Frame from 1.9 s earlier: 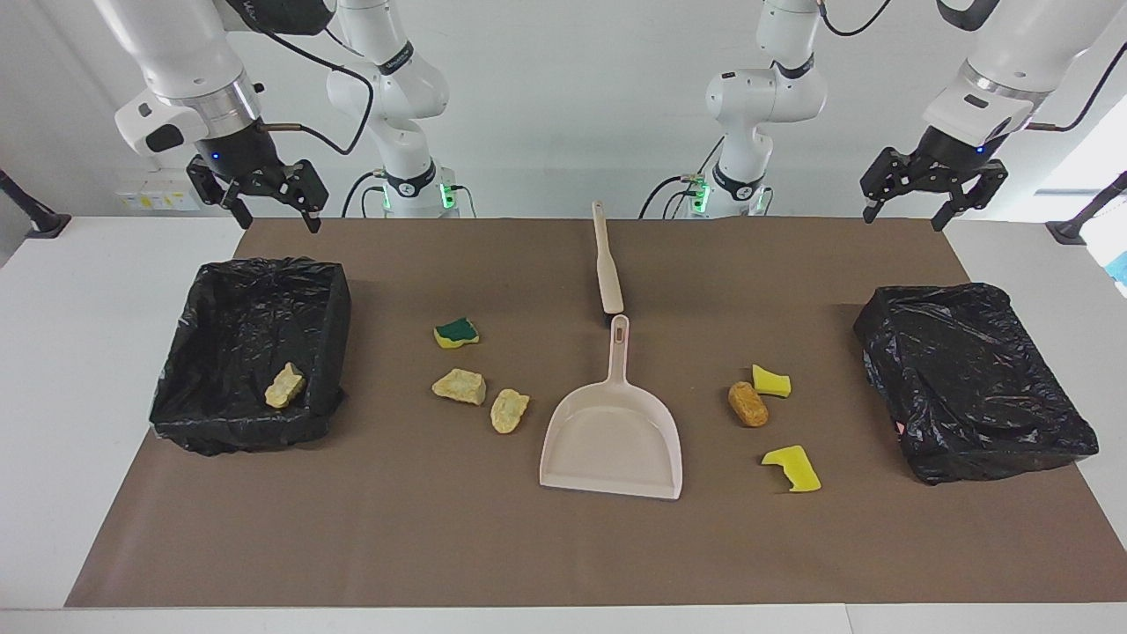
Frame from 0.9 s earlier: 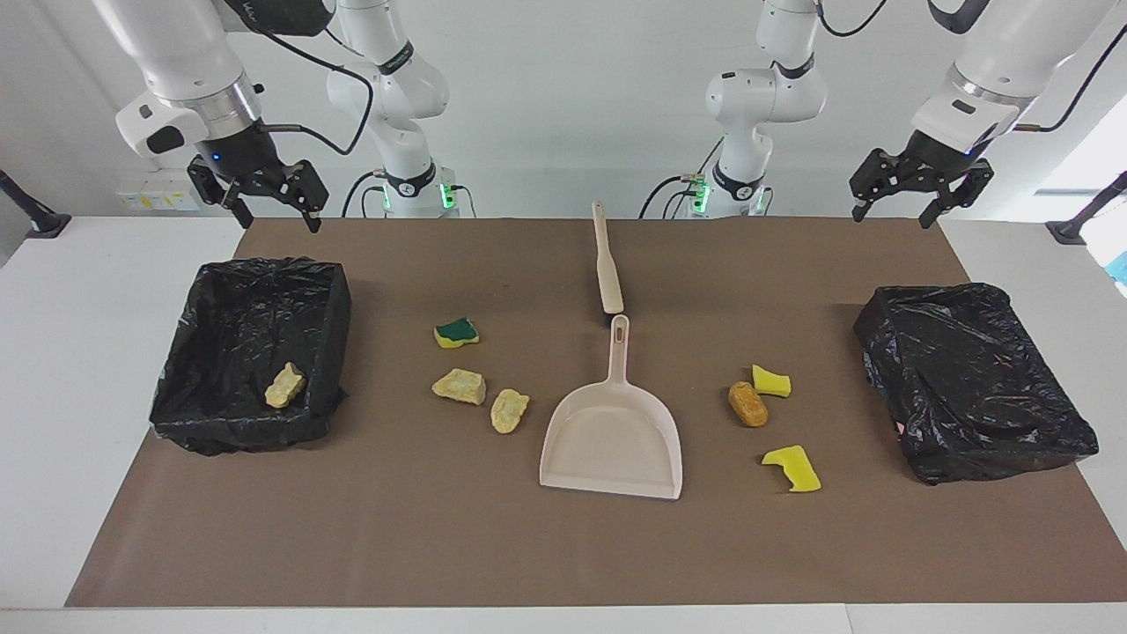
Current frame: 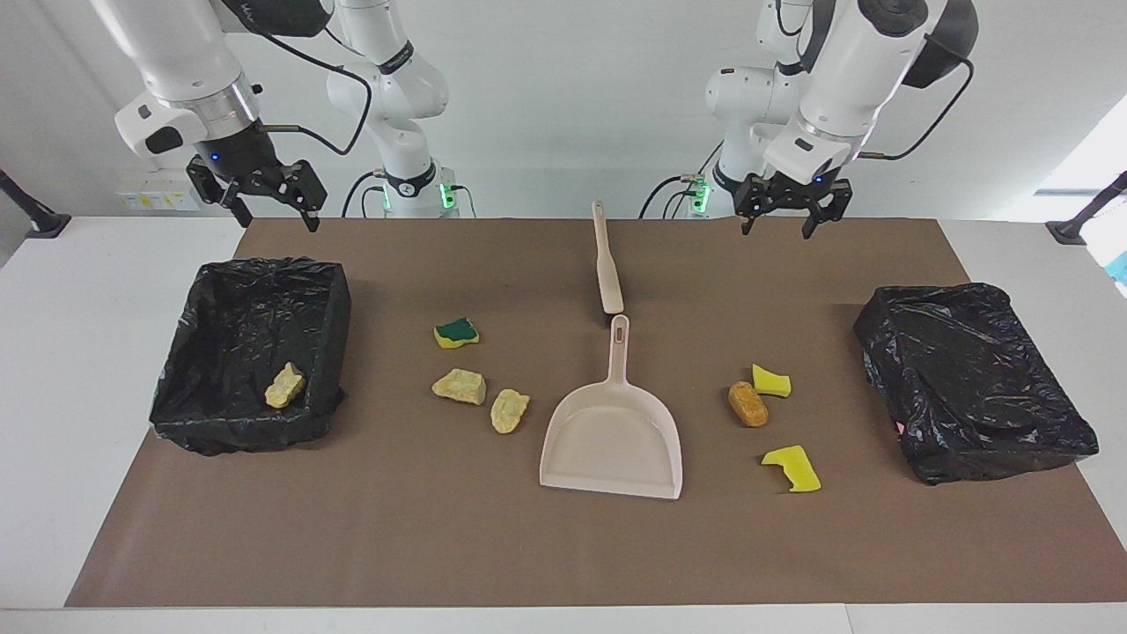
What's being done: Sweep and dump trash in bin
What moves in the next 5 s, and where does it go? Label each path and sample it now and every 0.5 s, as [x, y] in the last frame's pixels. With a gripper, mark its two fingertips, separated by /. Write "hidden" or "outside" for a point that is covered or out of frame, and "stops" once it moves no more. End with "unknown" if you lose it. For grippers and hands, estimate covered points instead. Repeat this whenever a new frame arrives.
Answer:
beige hand brush: [608, 269] [608, 269] [608, 269] [608, 269] [608, 270] [610, 271] [621, 268] [664, 266] [764, 289] [863, 387] [873, 434]
robot's left gripper: [748, 232]/[804, 235] [659, 217]/[710, 219] [602, 224]/[647, 223] [581, 240]/[622, 238] [578, 243]/[618, 241] [592, 243]/[603, 243] [612, 235]/[623, 234] [691, 215]/[705, 216] [803, 256]/[819, 258] [853, 340]/[870, 342] [870, 383]/[887, 386]
robot's right gripper: [250, 223]/[313, 228] [251, 223]/[314, 228] [252, 221]/[314, 226] [253, 220]/[315, 225] [256, 219]/[318, 223] [258, 218]/[320, 222] [293, 235]/[357, 235] [401, 284]/[461, 287] [508, 302]/[562, 310] [577, 342]/[629, 348] [602, 347]/[644, 350]

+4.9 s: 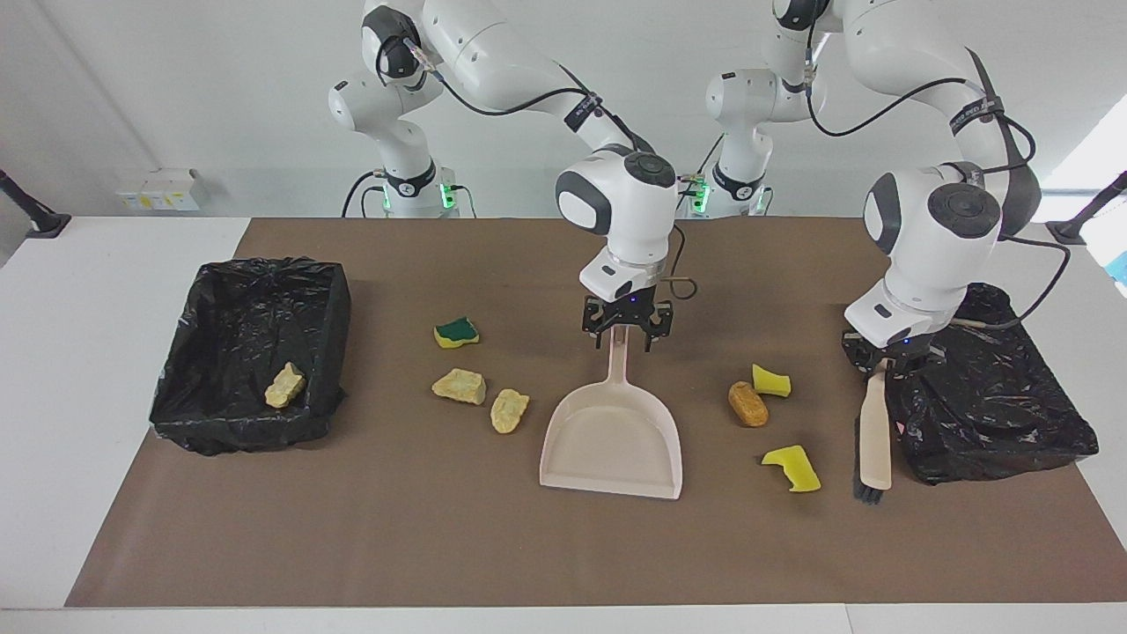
beige hand brush: [873, 433] [870, 439] [870, 443] [864, 444] [833, 424] [804, 382] [831, 363] [801, 361] [717, 352] [646, 325] [634, 309]
beige dustpan: [611, 432] [611, 432] [612, 431] [604, 419] [580, 397] [568, 379] [567, 363] [567, 357] [567, 354] [575, 353] [584, 354]
brown potato-like lump: [747, 403] [747, 403] [747, 403] [747, 403] [747, 403] [747, 403] [747, 403] [747, 403] [694, 395] [635, 383] [617, 379]
small yellow sponge piece: [770, 380] [770, 380] [770, 380] [770, 380] [770, 380] [760, 376] [752, 372] [752, 372] [685, 361] [634, 349] [596, 330]
L-shaped yellow sponge piece: [792, 467] [792, 467] [792, 467] [792, 467] [783, 458] [762, 450] [759, 460] stops
robot's left gripper: [868, 378]/[884, 381] [867, 387]/[884, 391] [876, 395]/[894, 400] [861, 402]/[877, 407] [831, 371]/[846, 375] [780, 330]/[794, 332] [823, 320]/[837, 319] [765, 322]/[778, 321] [703, 312]/[716, 312] [626, 281]/[638, 281] [618, 263]/[631, 264]
robot's right gripper: [599, 347]/[644, 350] [602, 353]/[637, 356] [609, 355]/[625, 356] [582, 324]/[599, 323] [514, 327]/[529, 319] [499, 331]/[507, 318] [499, 340]/[502, 326] [501, 340]/[503, 326] [502, 338]/[503, 324] [508, 338]/[509, 324] [517, 350]/[517, 336]

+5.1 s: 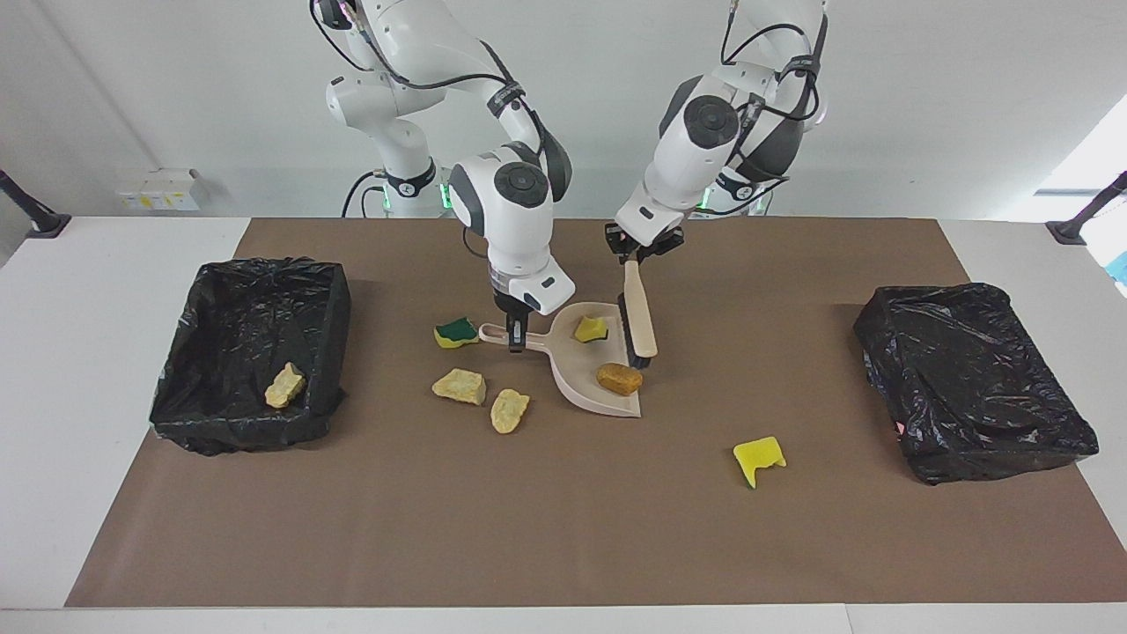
beige hand brush: [636, 308] [730, 334] [791, 367] [783, 428] [721, 398] [680, 362] [666, 330] [712, 323] [719, 331] [699, 343] [670, 329]
brown potato-like lump: [618, 379] [618, 379] [618, 379] [619, 379] [621, 378] [615, 373] [599, 366] stops
small yellow sponge piece: [592, 328] [602, 335] [602, 335] [603, 335] [605, 335] [611, 338] stops
L-shaped yellow sponge piece: [759, 460] [759, 460] [759, 460] [744, 452] [689, 422] [646, 385] [630, 362] [647, 372] [657, 379] [657, 382] [631, 368]
robot's left gripper: [624, 262]/[637, 262] [715, 287]/[728, 288] [805, 369]/[821, 371] [787, 380]/[801, 384] [728, 350]/[741, 354] [693, 310]/[705, 315] [668, 283]/[681, 285] [717, 265]/[730, 266] [719, 289]/[732, 291] [680, 294]/[693, 296] [667, 282]/[680, 285]
robot's right gripper: [516, 351]/[516, 337] [516, 351]/[516, 338] [516, 351]/[516, 338] [516, 351]/[516, 338] [519, 350]/[519, 337] [528, 362]/[528, 349] [531, 366]/[531, 353] [531, 366]/[531, 353] [529, 369]/[529, 355] stops

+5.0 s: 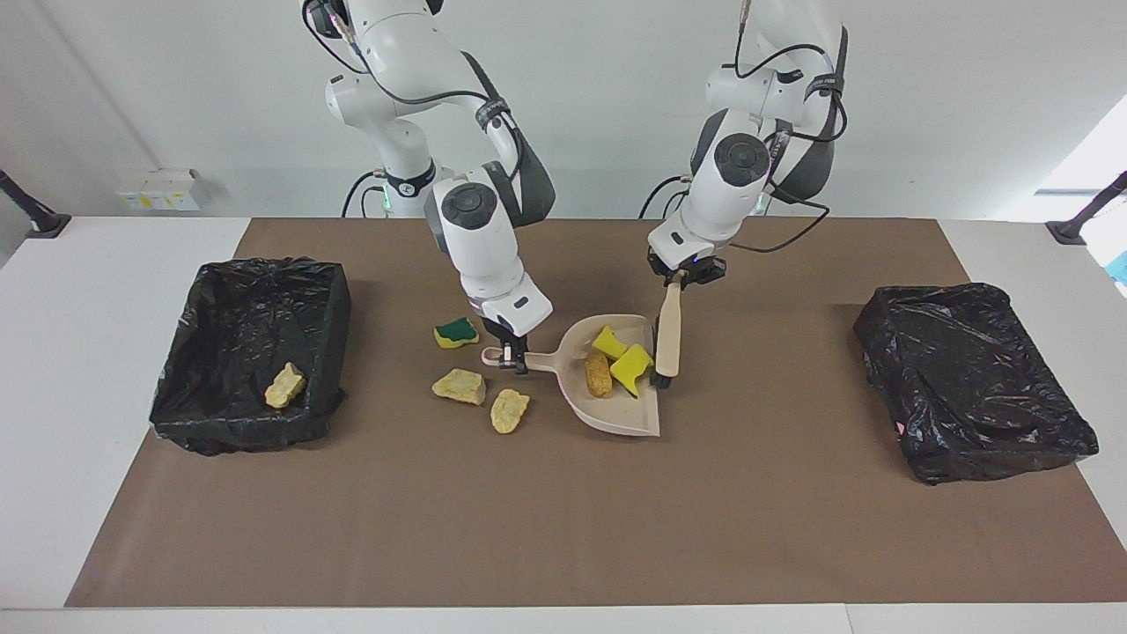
beige hand brush: [669, 329] [695, 307] [716, 284] [701, 277] [652, 277] [616, 286] [609, 292] [611, 294] [603, 289] stops
beige dustpan: [597, 370] [600, 368] [561, 369] [464, 371] [334, 356] [227, 324] [210, 307] [175, 287] [181, 280] [204, 301] [214, 298]
brown potato-like lump: [597, 373] [600, 372] [560, 372] [461, 374] [332, 360] [228, 330] [231, 325] [244, 362] stops
small yellow sponge piece: [609, 343] [609, 342] [572, 340] [479, 340] [354, 327] [252, 300] [243, 289] [217, 274] [223, 271] [245, 293] [254, 306]
L-shaped yellow sponge piece: [630, 368] [636, 370] [598, 371] [501, 375] [373, 365] [270, 342] [267, 346] [278, 347] stops
robot's left gripper: [667, 283]/[680, 286] [691, 257]/[705, 259] [713, 228]/[728, 230] [699, 225]/[713, 226] [642, 229]/[655, 230] [597, 254]/[609, 254] [597, 256]/[609, 256] [598, 258]/[610, 258] [586, 257]/[625, 255] [601, 268]/[645, 264] [681, 280]/[727, 276]
robot's right gripper: [523, 372]/[524, 359] [523, 373]/[524, 359] [492, 369]/[494, 354] [383, 368]/[387, 352] [240, 363]/[245, 347] [103, 302]/[111, 286] [106, 278]/[113, 262] [77, 246]/[84, 229] [79, 233]/[85, 216] [125, 269]/[130, 252] [82, 222]/[90, 206]

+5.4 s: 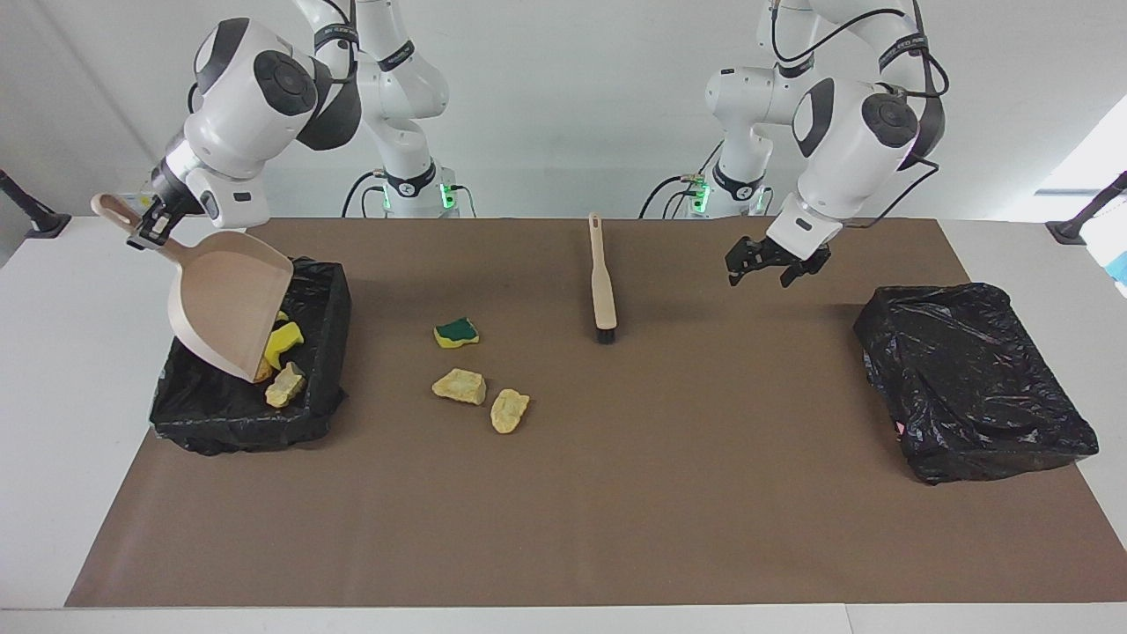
beige dustpan: [222, 296] [310, 316] [377, 344] [470, 373] [534, 417] [589, 463] [600, 472] stops
robot's left gripper: [734, 283]/[782, 284] [798, 272]/[849, 275] [835, 216]/[891, 221] [843, 202]/[901, 206] [845, 202]/[903, 206] [851, 216]/[911, 219] [871, 250]/[934, 252] [837, 311]/[900, 312] [753, 363]/[810, 360] [626, 387]/[680, 386] [589, 385]/[639, 385]
robot's right gripper: [135, 244]/[143, 229] [217, 272]/[228, 258] [303, 281]/[319, 271] [431, 290]/[449, 286] [555, 327]/[571, 326] [588, 391]/[605, 391] [573, 373]/[625, 373] [545, 321]/[599, 321] [476, 280]/[531, 279] [459, 270]/[512, 268] [458, 270]/[512, 268]

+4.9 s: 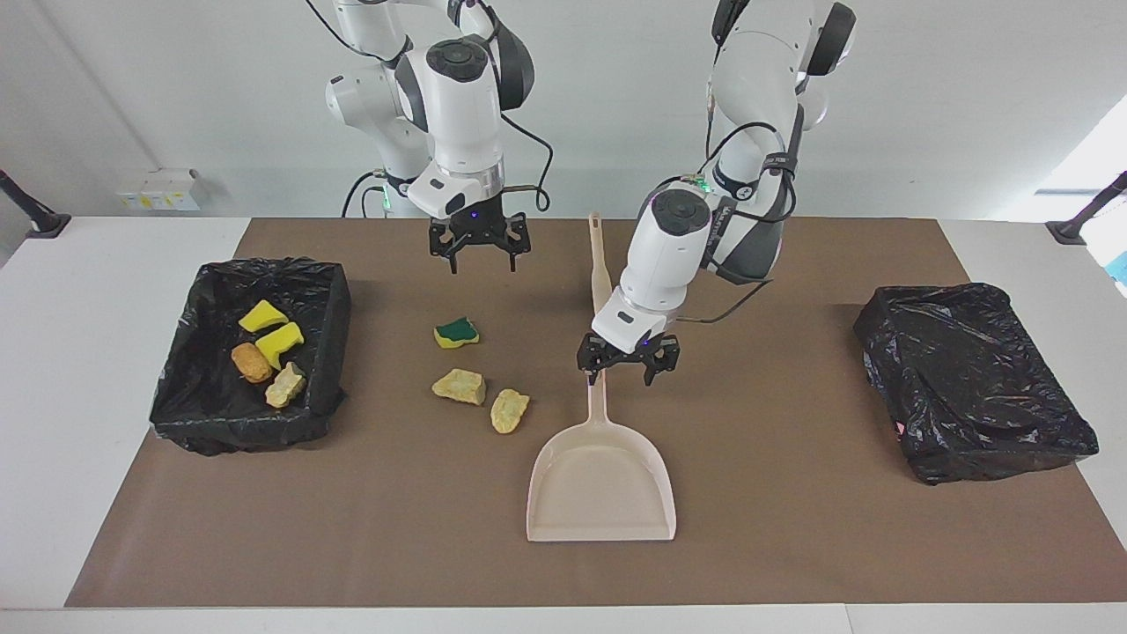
beige hand brush: [602, 289] [602, 289] [602, 289] [602, 289] [602, 289] [602, 289] [602, 289] [602, 289] [602, 289] [581, 290] [557, 292]
beige dustpan: [600, 472] [600, 472] [604, 476] [615, 478] [689, 454] [790, 410] [782, 370] [776, 365] [771, 363] [764, 363] [757, 363]
robot's left gripper: [593, 382]/[644, 382] [576, 389]/[625, 391] [583, 394]/[618, 395] [611, 398]/[628, 400] [713, 367]/[731, 374] [839, 332]/[858, 342] [840, 308]/[854, 320] [833, 303]/[846, 314] [829, 303]/[842, 315] [821, 303]/[834, 315] [814, 304]/[827, 315]
robot's right gripper: [457, 271]/[511, 269] [458, 271]/[511, 268] [457, 271]/[511, 269] [454, 272]/[508, 269] [484, 265]/[535, 259] [540, 254]/[587, 249] [588, 251]/[630, 249] [581, 257]/[614, 258] [586, 256]/[612, 258] [584, 257]/[596, 258] [512, 252]/[525, 254]

